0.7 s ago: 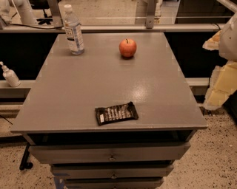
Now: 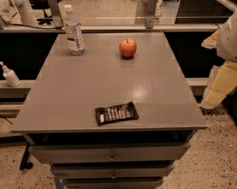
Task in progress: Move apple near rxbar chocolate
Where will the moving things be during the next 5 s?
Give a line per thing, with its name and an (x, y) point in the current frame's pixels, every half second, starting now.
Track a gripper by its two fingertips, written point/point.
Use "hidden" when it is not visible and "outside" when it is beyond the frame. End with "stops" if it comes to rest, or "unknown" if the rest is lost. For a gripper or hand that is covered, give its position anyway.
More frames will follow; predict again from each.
red apple: (128, 48) (128, 48) (128, 48) (128, 48) (128, 48) (128, 48) (129, 47) (133, 44) (143, 46) (152, 57) (155, 76)
robot gripper: (204, 106)/(202, 45) (181, 86)/(186, 35) (161, 72)/(171, 32) (143, 64)/(157, 33) (128, 59)/(144, 36) (120, 57)/(135, 37) (121, 53)/(131, 38) (126, 49)/(133, 36) (136, 52)/(141, 37) (146, 64)/(150, 47) (150, 84)/(151, 66)

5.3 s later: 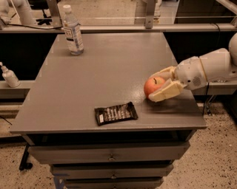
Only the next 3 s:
red apple: (155, 88) (153, 96) (150, 103) (148, 106) (147, 106) (150, 106) (150, 106)
robot gripper: (150, 98)/(150, 78) (148, 108)/(148, 85) (145, 115)/(144, 90) (143, 118)/(141, 93) (142, 119)/(141, 93) (155, 119)/(153, 80) (179, 109)/(177, 60)

